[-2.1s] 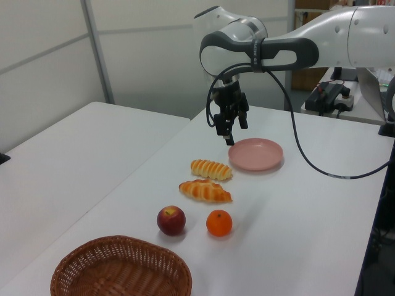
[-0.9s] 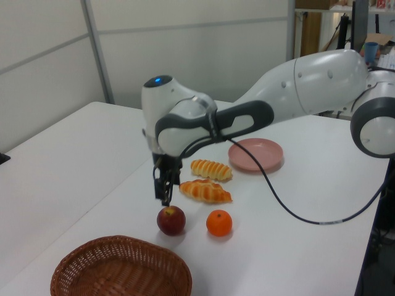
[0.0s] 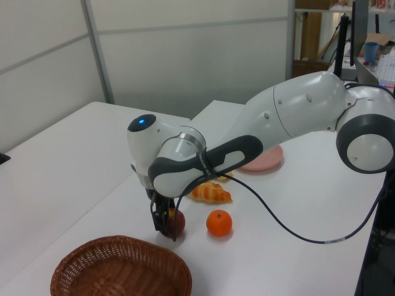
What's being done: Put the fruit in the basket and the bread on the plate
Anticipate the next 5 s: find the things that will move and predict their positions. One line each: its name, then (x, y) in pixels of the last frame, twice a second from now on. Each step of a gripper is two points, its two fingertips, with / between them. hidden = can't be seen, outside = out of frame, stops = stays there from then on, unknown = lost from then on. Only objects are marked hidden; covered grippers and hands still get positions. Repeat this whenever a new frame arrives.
red apple: (171, 222) (169, 220) (143, 244) (152, 278) (157, 271) (157, 275) stops
golden croissant: (205, 191) (205, 191) (205, 191) (205, 191) (205, 191) (205, 191) (205, 191) (205, 190) (206, 188) (206, 170) (241, 144)
gripper: (172, 209)/(166, 232) (170, 207)/(165, 229) (140, 220)/(135, 245) (152, 265)/(151, 295) (156, 220)/(149, 249) (198, 167)/(186, 187) (222, 177)/(212, 198) (220, 181)/(214, 197) (218, 186)/(216, 191) (216, 169)/(214, 172) (252, 144)/(249, 147)

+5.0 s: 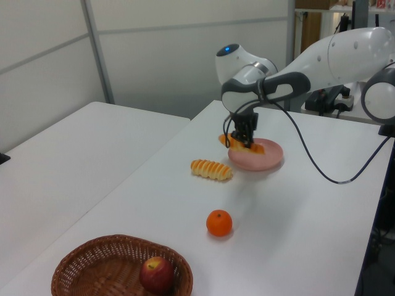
golden croissant: (241, 144) (255, 157) (254, 157) (254, 157) (254, 157) (254, 157) (254, 157) (254, 157) hidden hidden (254, 157)
orange: (219, 223) (219, 223) (219, 223) (219, 223) (219, 223) (220, 223) (208, 222) (173, 219) (132, 246) (102, 275) (87, 290)
gripper: (252, 144)/(249, 147) (264, 146)/(259, 153) (257, 141)/(246, 156) (233, 174)/(227, 197) (225, 206)/(223, 231) (223, 211)/(222, 236) (224, 213)/(223, 235) (186, 208)/(181, 230) (136, 235)/(128, 259) (137, 225)/(127, 253) (176, 172)/(161, 192)

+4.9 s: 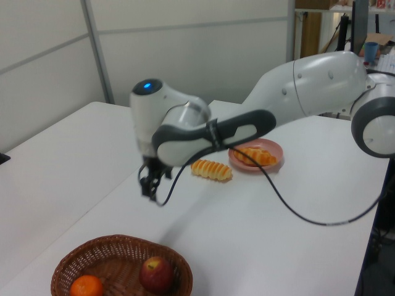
striped bread roll: (211, 170) (211, 170) (211, 169) (212, 163) (220, 142) (256, 145) (273, 139) (270, 140) (274, 145) stops
gripper: (168, 179)/(153, 200) (214, 153)/(201, 172) (230, 160)/(219, 179) (226, 165)/(218, 176) (229, 145)/(225, 149) (270, 143)/(267, 148) (286, 137)/(283, 141) (286, 136)/(279, 145) (265, 121)/(250, 134) (234, 122)/(220, 135) (231, 123)/(218, 137)

